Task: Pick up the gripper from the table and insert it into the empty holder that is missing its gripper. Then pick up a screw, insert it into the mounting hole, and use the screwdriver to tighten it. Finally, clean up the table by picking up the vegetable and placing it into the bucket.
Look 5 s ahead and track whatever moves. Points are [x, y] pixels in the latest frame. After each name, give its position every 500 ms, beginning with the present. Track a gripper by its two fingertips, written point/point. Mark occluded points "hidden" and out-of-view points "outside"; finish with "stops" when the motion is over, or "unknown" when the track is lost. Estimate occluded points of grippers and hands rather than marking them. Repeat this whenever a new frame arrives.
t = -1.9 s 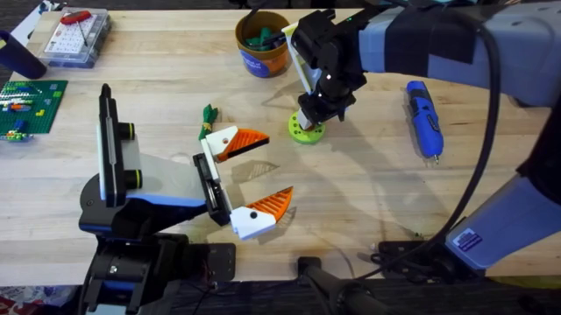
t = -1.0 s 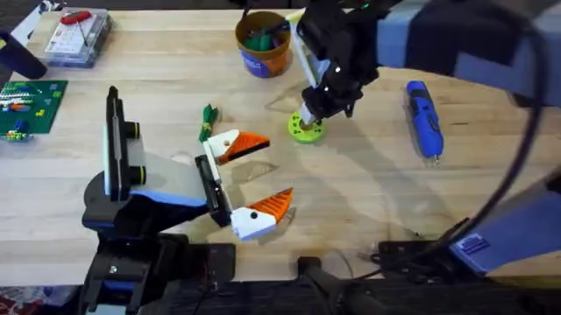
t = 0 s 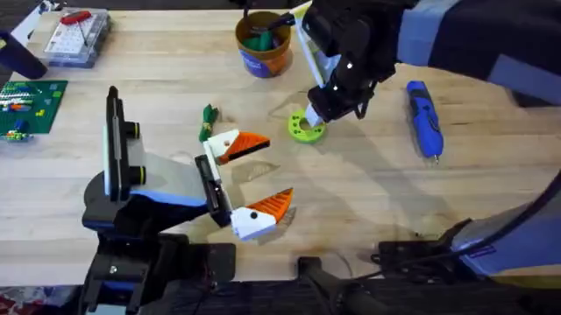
robot's right gripper: [323, 122]/[332, 117] [327, 129]/[336, 124] [324, 128]/[333, 123] [321, 131]/[330, 127] [321, 128]/[330, 124] [319, 124]/[328, 120] [318, 123]/[327, 119] [317, 125]/[326, 121] [318, 125]/[327, 121] [318, 125]/[326, 121] [322, 123]/[322, 123]

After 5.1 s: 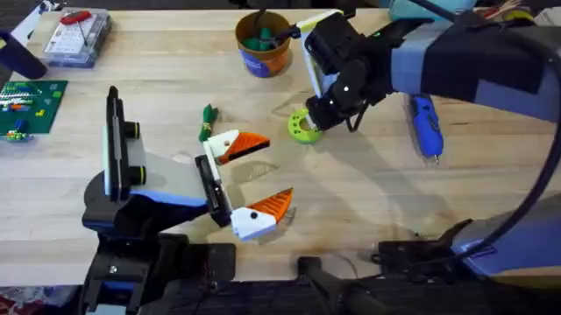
small black screw: hidden hidden [322, 80] [306, 66] hidden hidden hidden hidden hidden hidden hidden
robot's right gripper: [322, 123]/[322, 123] [321, 117]/[321, 117] [325, 73]/[325, 73] [281, 70]/[281, 70] [236, 122]/[236, 122] [235, 124]/[235, 124] [232, 129]/[232, 129] [224, 131]/[224, 131] [225, 136]/[225, 136] stops

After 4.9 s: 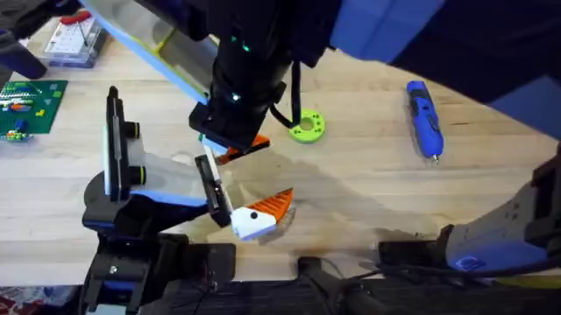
robot's right gripper: [227, 138]/[227, 138] [225, 137]/[225, 137] [226, 139]/[226, 139] [228, 140]/[228, 140] [229, 138]/[229, 138] [229, 139]/[229, 139] [229, 141]/[229, 141] [229, 142]/[229, 142] [229, 145]/[229, 145] [225, 153]/[234, 137] [223, 157]/[248, 112]

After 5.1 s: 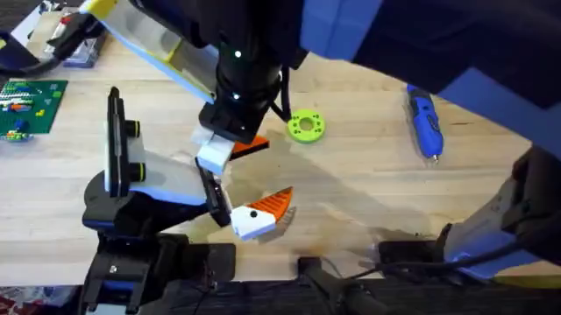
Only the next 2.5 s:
robot's right gripper: [223, 157]/[248, 111] [226, 125]/[260, 78] [290, 101]/[331, 71] [322, 88]/[366, 66] [327, 97]/[371, 77] [322, 102]/[365, 82]

